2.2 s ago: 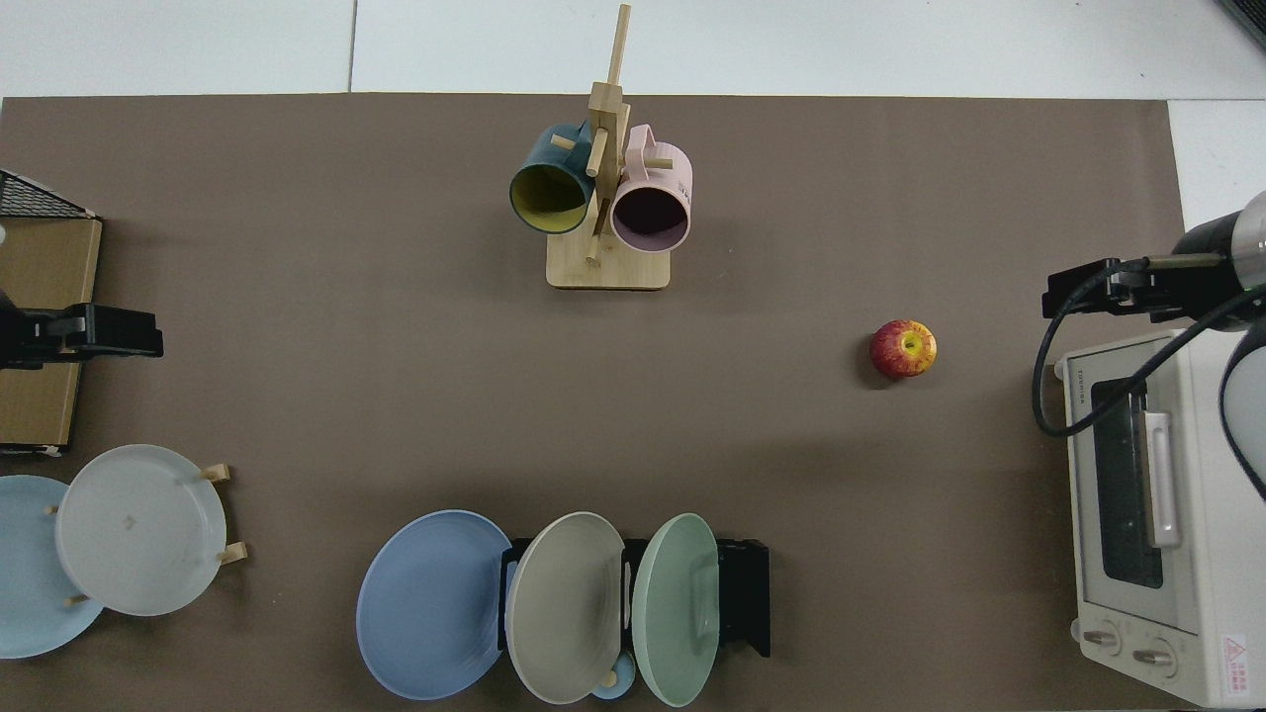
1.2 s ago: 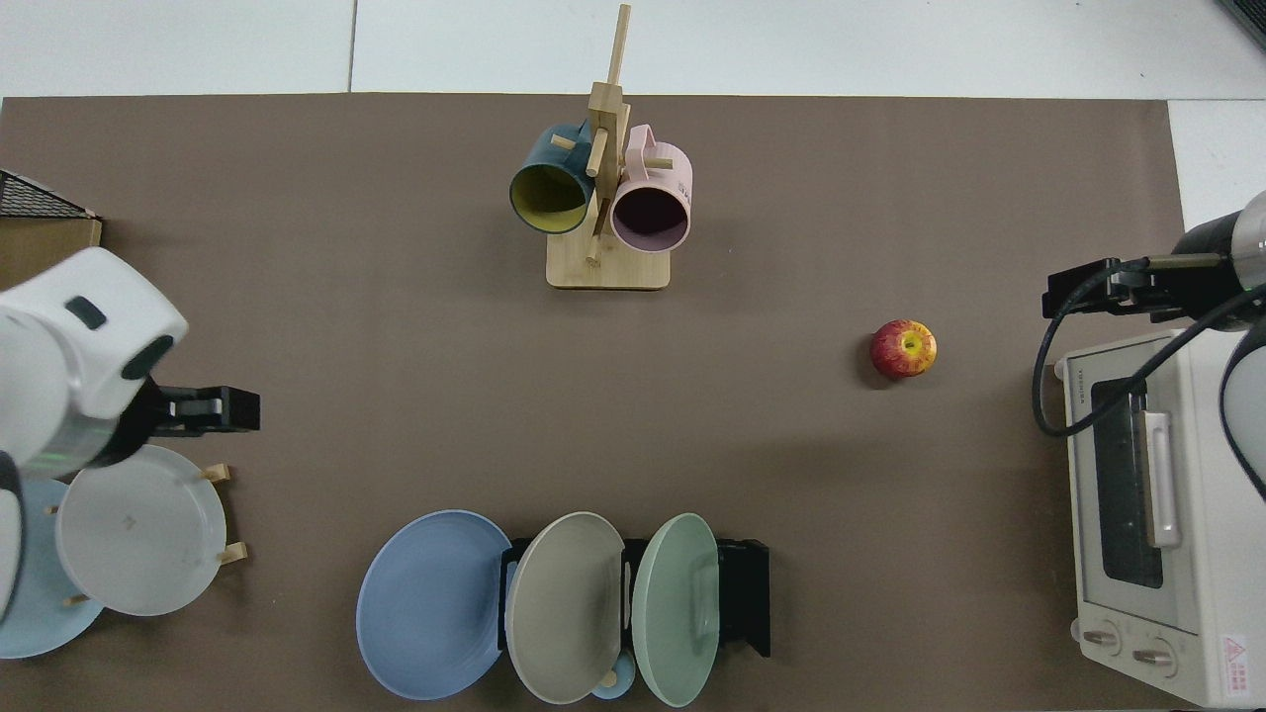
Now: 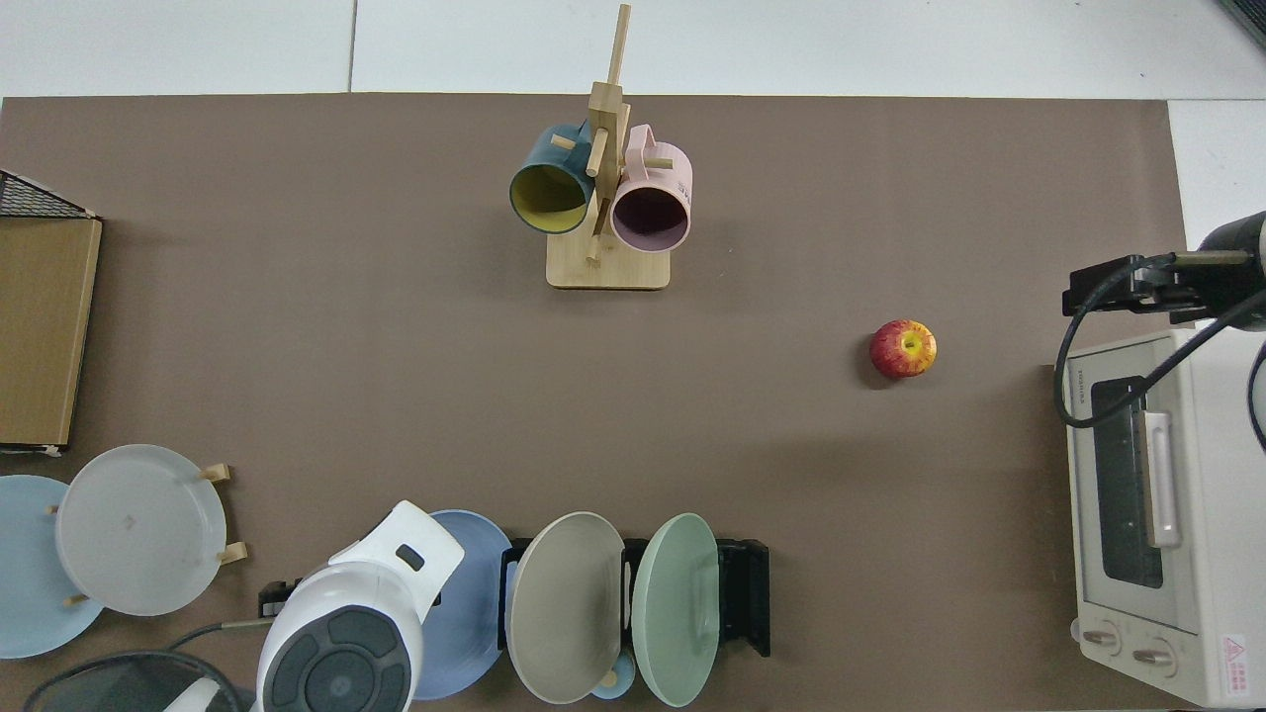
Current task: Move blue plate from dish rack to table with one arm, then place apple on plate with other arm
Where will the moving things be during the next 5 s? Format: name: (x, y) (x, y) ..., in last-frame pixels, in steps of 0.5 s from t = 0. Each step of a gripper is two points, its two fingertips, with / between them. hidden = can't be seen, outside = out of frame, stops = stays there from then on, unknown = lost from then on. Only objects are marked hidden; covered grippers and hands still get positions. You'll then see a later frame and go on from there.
blue plate: (435, 603) (435, 603) (435, 603) (435, 603) (436, 607) (437, 615) (393, 569) (379, 459) (449, 406) (545, 418) (587, 425)
red apple: (904, 348) (904, 348) (904, 348) (904, 348) (904, 348) (904, 348) (904, 348) (904, 348) (936, 335) (988, 317) (1014, 318)
robot's left gripper: (396, 577)/(312, 587) (396, 578)/(318, 587) (381, 582)/(330, 588) (375, 587)/(345, 591) (363, 600)/(356, 601) (370, 639)/(365, 640) (335, 614)/(328, 615) (243, 454)/(236, 455) (375, 400)/(369, 401) (475, 415)/(470, 415) (514, 421)/(510, 421)
robot's right gripper: (1168, 313)/(1069, 306) (1168, 313)/(1069, 306) (1168, 313)/(1069, 306) (1169, 313)/(1070, 306) (1074, 310)/(987, 304) (968, 310)/(894, 303) (942, 342)/(873, 335) (926, 355)/(873, 350) (951, 330)/(893, 325) (1021, 320)/(954, 317) (1036, 322)/(967, 319)

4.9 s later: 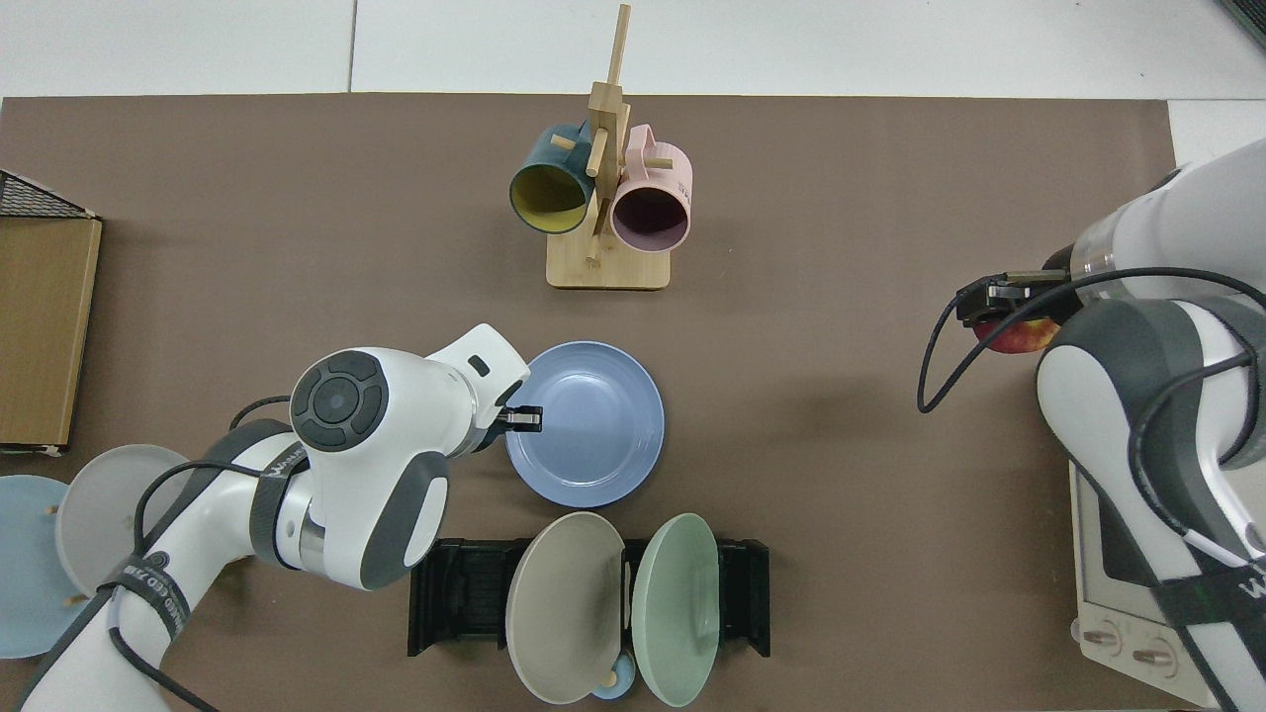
blue plate: (583, 423) (603, 434) (613, 441) stops
red apple: (1015, 318) (1013, 318) (1012, 318) (973, 323) (856, 349) (698, 394) hidden hidden hidden (601, 423) (601, 423)
robot's left gripper: (512, 420)/(507, 420) (536, 435)/(532, 435) (556, 418)/(504, 421) (413, 358)/(335, 375) (192, 351)/(86, 368) (161, 332)/(51, 350) (147, 327)/(32, 345) (144, 329)/(29, 348) (135, 334)/(21, 354) stops
robot's right gripper: (1038, 322)/(968, 319) (1036, 322)/(967, 319) (1036, 322)/(966, 319) (1018, 323)/(949, 322) (895, 348)/(824, 345) (733, 404)/(663, 393) (643, 411)/(583, 396) (634, 423)/(579, 409) (642, 421)/(573, 400) (779, 344)/(695, 333) (1026, 265)/(933, 267)

